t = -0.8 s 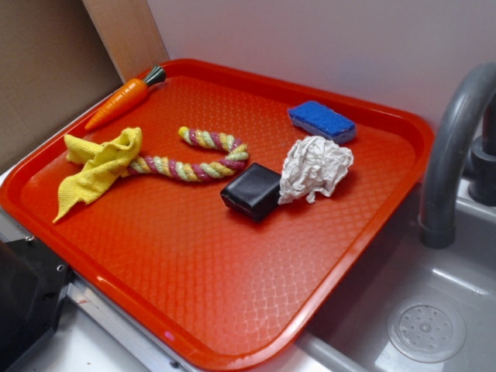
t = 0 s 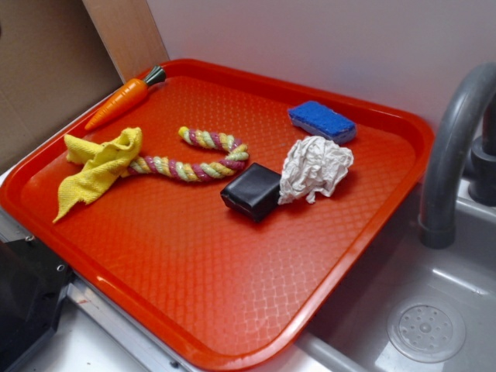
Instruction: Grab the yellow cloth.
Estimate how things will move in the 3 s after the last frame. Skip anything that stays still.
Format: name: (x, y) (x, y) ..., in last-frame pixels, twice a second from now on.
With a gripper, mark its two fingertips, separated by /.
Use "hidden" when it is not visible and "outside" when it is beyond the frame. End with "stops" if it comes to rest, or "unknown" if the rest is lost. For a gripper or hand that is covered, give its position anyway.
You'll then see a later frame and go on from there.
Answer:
yellow cloth: (98, 167) (98, 167) (98, 167) (105, 167) (112, 157) (120, 132) (128, 107)
robot's right gripper: outside (60, 90)/(75, 108) (79, 122)/(97, 140) (99, 146)/(115, 166) (111, 157)/(122, 173) (97, 122)/(102, 130) (86, 72)/(89, 77)

